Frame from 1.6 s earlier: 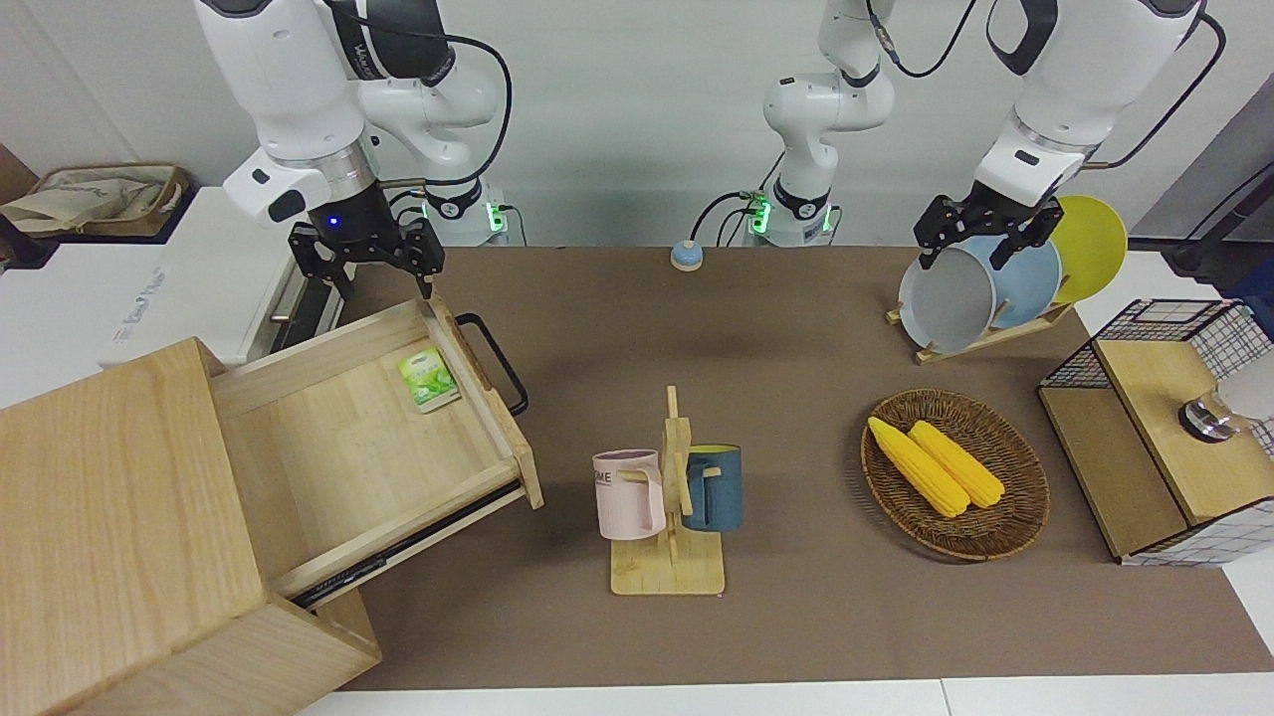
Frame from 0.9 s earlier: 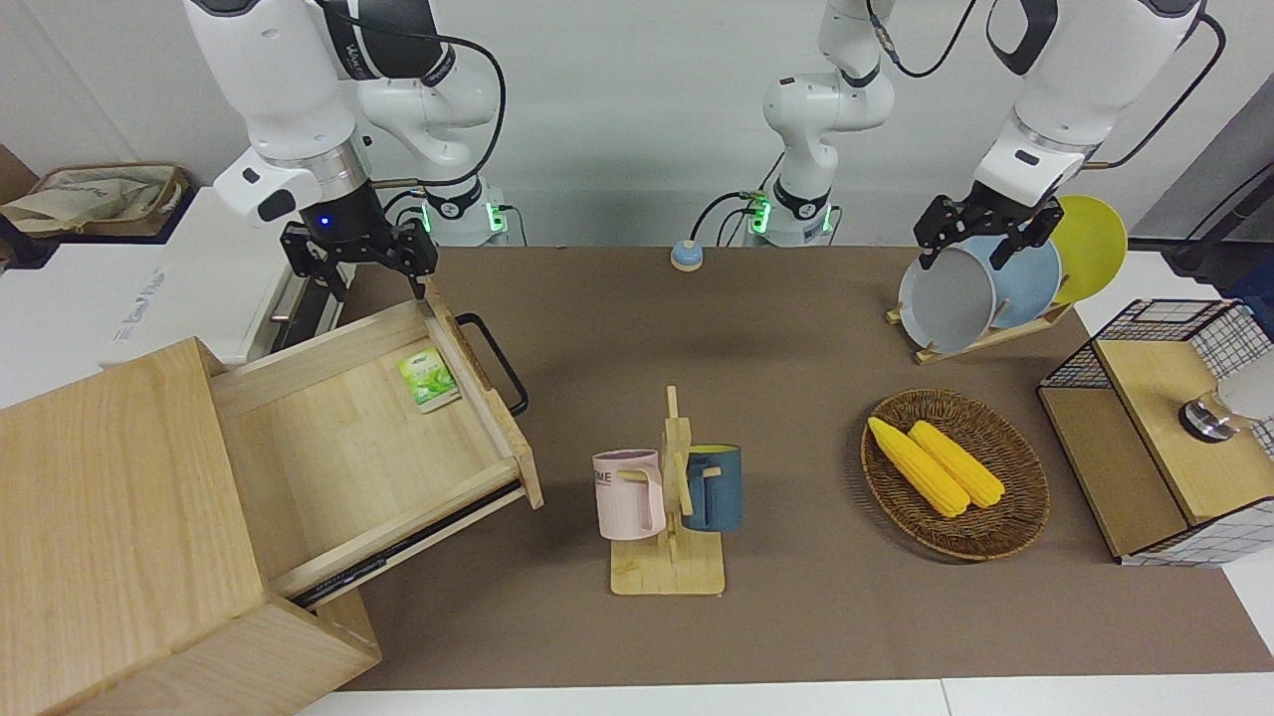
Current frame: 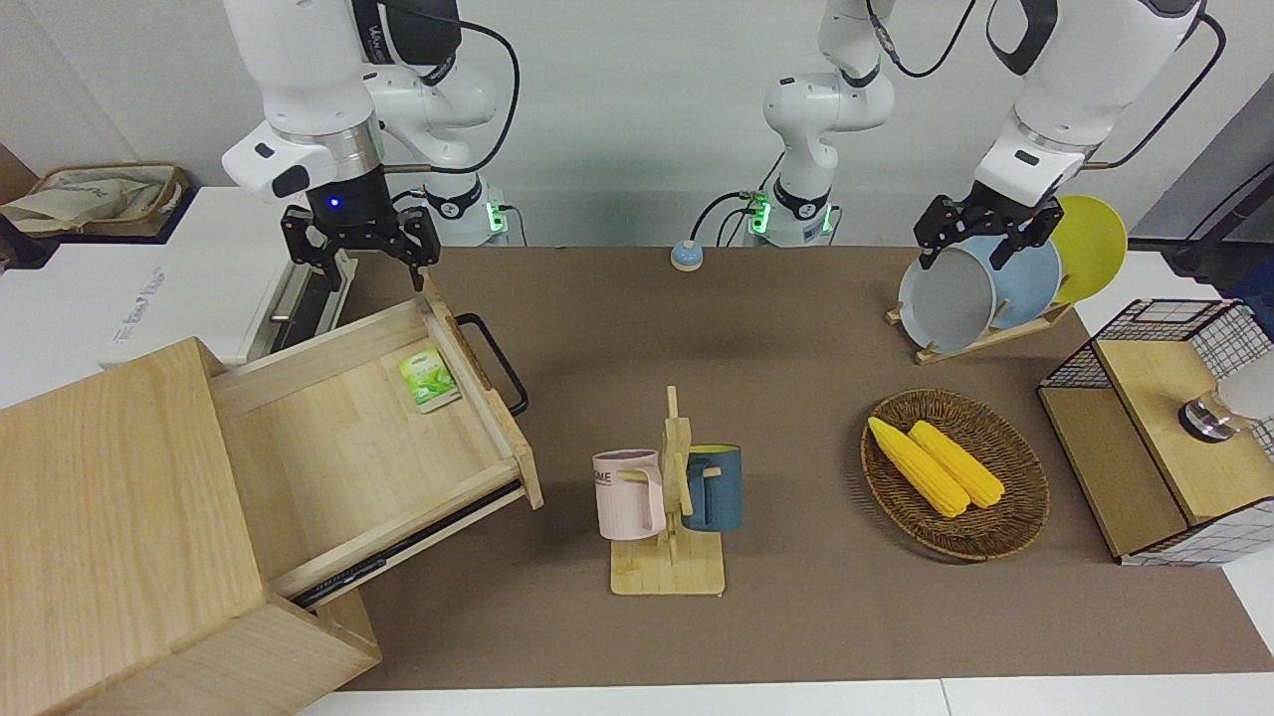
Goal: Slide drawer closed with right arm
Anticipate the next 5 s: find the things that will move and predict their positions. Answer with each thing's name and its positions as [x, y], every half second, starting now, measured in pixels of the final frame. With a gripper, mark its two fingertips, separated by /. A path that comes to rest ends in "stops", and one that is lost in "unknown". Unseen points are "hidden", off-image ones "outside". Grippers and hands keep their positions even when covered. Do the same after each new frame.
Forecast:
left gripper: [334, 288]/[420, 288] [355, 277]/[440, 281] [375, 266]/[460, 273] [371, 261]/[456, 268] [367, 268]/[429, 269] [406, 267]/[432, 267] [464, 261]/[471, 261] [531, 290]/[537, 290] [556, 349]/[563, 347] [543, 386]/[551, 382] [516, 406]/[524, 402]

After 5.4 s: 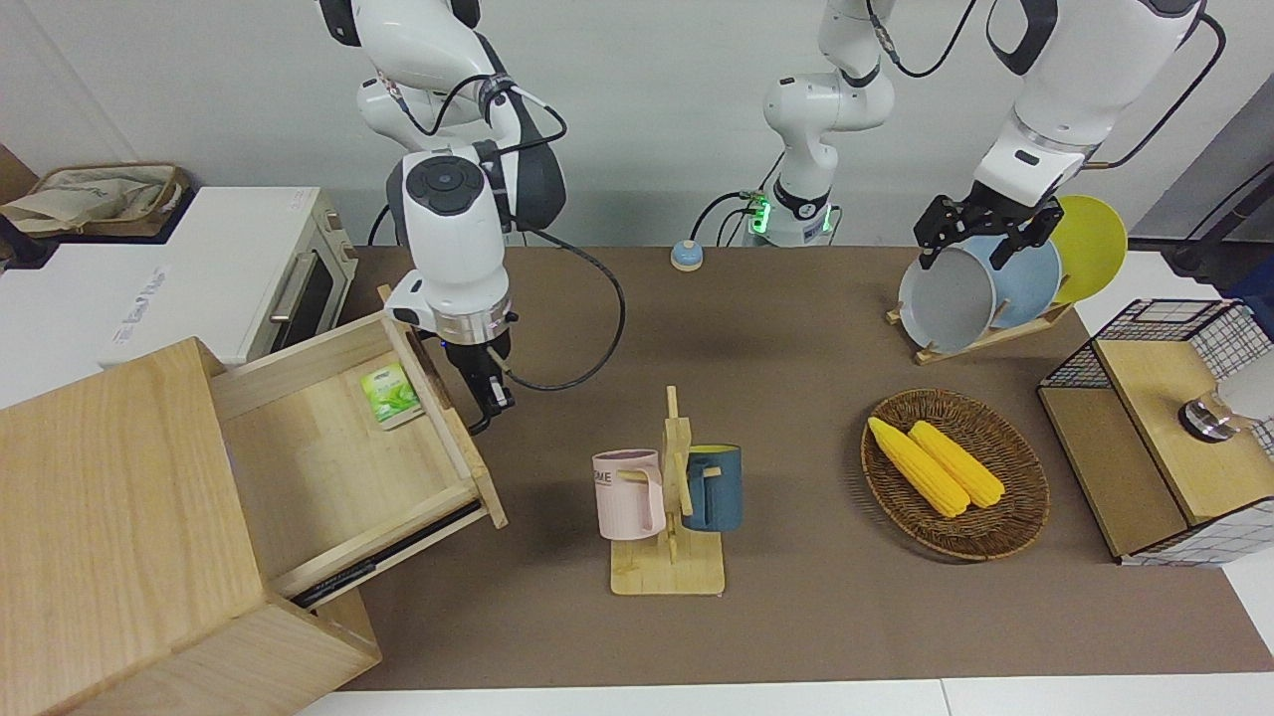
wooden drawer with black handle: [330, 463] [301, 478] [215, 519] [180, 538] [159, 548] stops
small green packet: [390, 396] [360, 408] [269, 450] [243, 461] hidden hidden hidden hidden hidden hidden hidden
left gripper: [488, 416]/[496, 412] [456, 427]/[464, 423] [372, 447]/[380, 443] [339, 460]/[347, 456] [322, 469]/[330, 465] [322, 472]/[329, 468] [324, 475]/[332, 471] [382, 438]/[390, 434] [407, 352]/[413, 350] [360, 305]/[368, 305] [323, 297]/[385, 297]

